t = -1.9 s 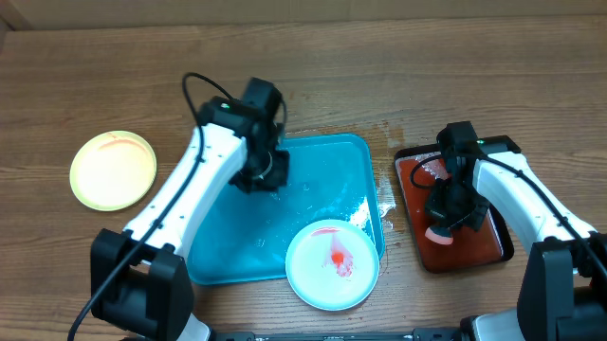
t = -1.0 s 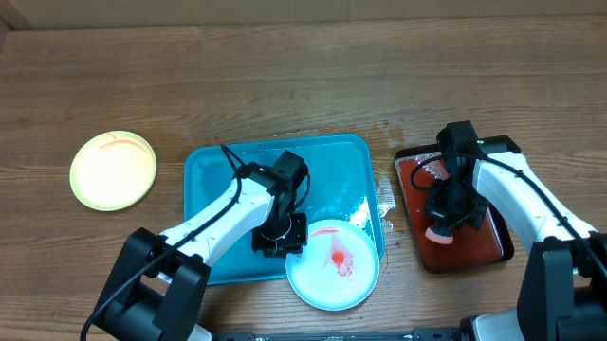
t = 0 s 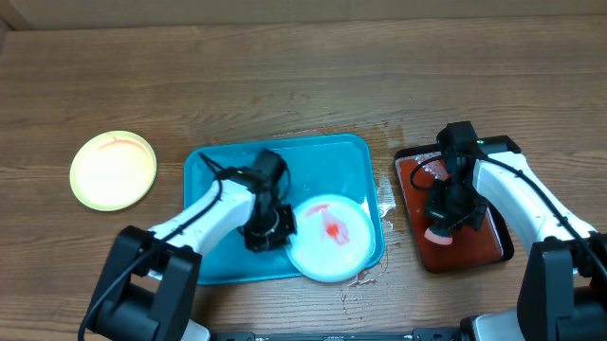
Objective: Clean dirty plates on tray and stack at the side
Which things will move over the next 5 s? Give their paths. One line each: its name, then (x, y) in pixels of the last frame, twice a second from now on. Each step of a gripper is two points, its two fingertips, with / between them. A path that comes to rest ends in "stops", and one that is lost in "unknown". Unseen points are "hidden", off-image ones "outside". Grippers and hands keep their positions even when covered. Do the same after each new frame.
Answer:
light blue plate: (330, 238) (305, 211) (300, 206) (300, 206) (300, 206) (300, 207) (300, 207) (298, 208) (295, 210) (293, 210) (288, 212)
pink and green sponge: (444, 224) (440, 212) (436, 200) (436, 193) (437, 193) (434, 175) (383, 154) (301, 188) (290, 201) (303, 200) (299, 205)
robot's left gripper: (287, 245)/(287, 245) (258, 215)/(258, 215) (257, 214)/(257, 214) (257, 214)/(257, 214) (257, 214)/(257, 214) (257, 214)/(257, 214) (257, 214)/(257, 214) (256, 214)/(257, 214) (254, 215)/(255, 215) (257, 213)/(257, 213) (247, 214)/(247, 214)
robot's right gripper: (445, 225)/(445, 225) (441, 216)/(441, 216) (437, 199)/(437, 199) (439, 193)/(439, 193) (439, 197)/(439, 197) (446, 161)/(446, 161) (370, 158)/(370, 158) (296, 191)/(296, 191) (291, 203)/(291, 203) (331, 196)/(331, 196) (291, 210)/(291, 210)

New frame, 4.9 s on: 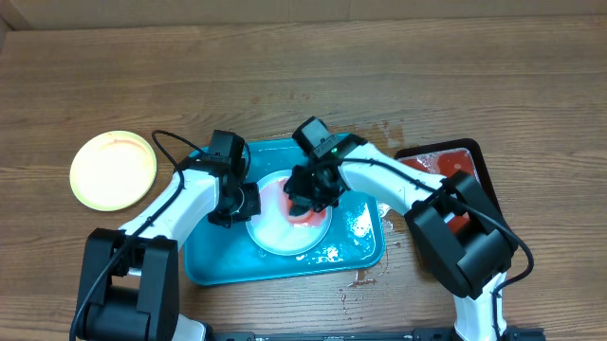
light blue plate: (288, 212) (287, 213) (297, 212) (296, 210) stops
pink and green sponge: (303, 203) (285, 212) (316, 217) (307, 211) (298, 206) (289, 200) (322, 188) (314, 202) (304, 203) (324, 194) (336, 183)
robot's right gripper: (297, 205)/(297, 205) (281, 219)/(281, 219) (317, 220)/(317, 220) (333, 196)/(333, 196) (317, 193)/(317, 193) (288, 202)/(288, 202) (328, 186)/(328, 186) (308, 207)/(308, 207) (309, 202)/(309, 202) (333, 193)/(333, 193) (338, 185)/(338, 185)

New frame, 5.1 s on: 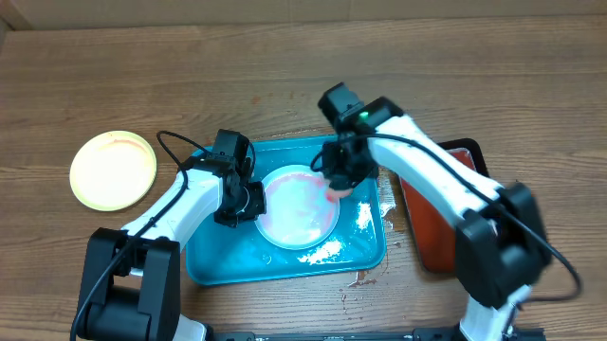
light blue plate: (297, 207) (296, 207) (280, 182) (273, 165) (266, 149) (264, 144) (264, 146) (260, 143) (256, 138) (251, 134) (251, 134)
pink and green sponge: (338, 181) (419, 182) (432, 228) (435, 218) (437, 208) (438, 203) stops
robot's left gripper: (254, 214)/(254, 214) (253, 214)/(253, 214) (236, 183)/(236, 183) (238, 170)/(238, 170) (226, 154)/(227, 154) (225, 149)/(225, 149) (234, 142)/(234, 142) (241, 132)/(242, 132) (237, 127)/(237, 127) (234, 123)/(234, 123) (233, 123)/(234, 123)
robot's right gripper: (340, 177)/(340, 177) (430, 180)/(430, 180) (441, 229)/(441, 229) (448, 226)/(448, 226) (443, 213)/(443, 213) (433, 200)/(449, 210) (423, 196)/(462, 220) (422, 196)/(462, 220) (423, 196)/(462, 220) (422, 196)/(462, 220) (421, 190)/(460, 214)

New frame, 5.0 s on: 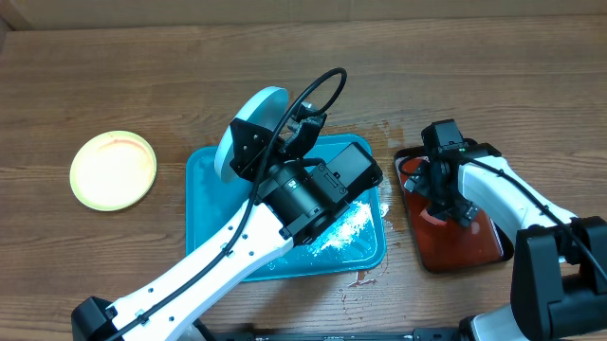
light blue plate: (251, 134) (251, 134) (251, 134) (249, 133) (213, 133) (100, 128) (110, 152) (113, 166) (108, 172) (106, 176) (112, 170)
robot's left gripper: (233, 123)/(234, 123) (233, 123)/(234, 123) (233, 123)/(233, 123) (235, 126)/(235, 127) (186, 144)/(186, 143) (40, 173)/(40, 173) (89, 204)/(89, 204) (90, 199)/(91, 199) (75, 218)/(78, 210) (76, 207)/(80, 196) (92, 189)/(95, 181)

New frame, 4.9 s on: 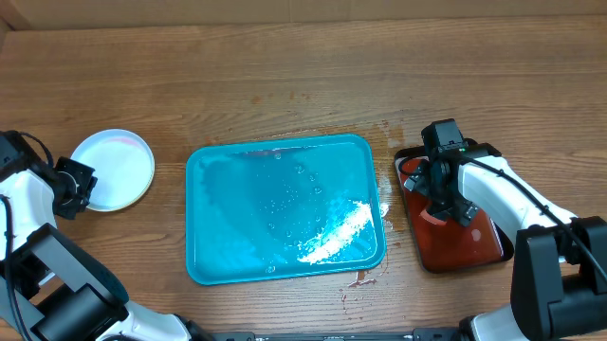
robot's left gripper: (88, 193)/(92, 184) (77, 135)/(83, 128) (91, 128)/(113, 122) (104, 204)/(153, 190) (113, 206)/(172, 190) (85, 145)/(174, 169) (111, 146)/(202, 176) (157, 188)/(227, 208) (178, 183)/(237, 201) (181, 191)/(232, 201) (181, 198)/(229, 202)

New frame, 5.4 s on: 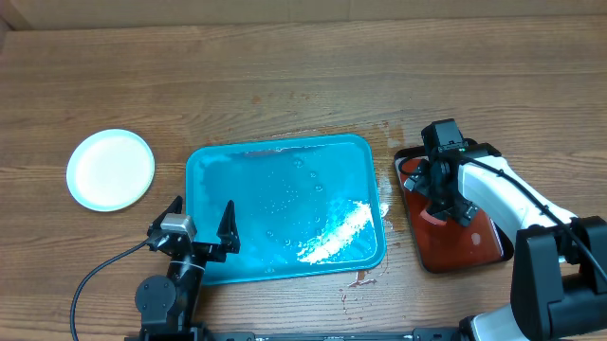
robot's right gripper: (421, 189)/(459, 213) (422, 190)/(460, 214) (424, 159)/(469, 163) (440, 90)/(496, 90) (497, 92)/(569, 100) (524, 170)/(583, 174) (479, 180)/(514, 183) (455, 183)/(484, 192) (427, 196)/(476, 189) stops

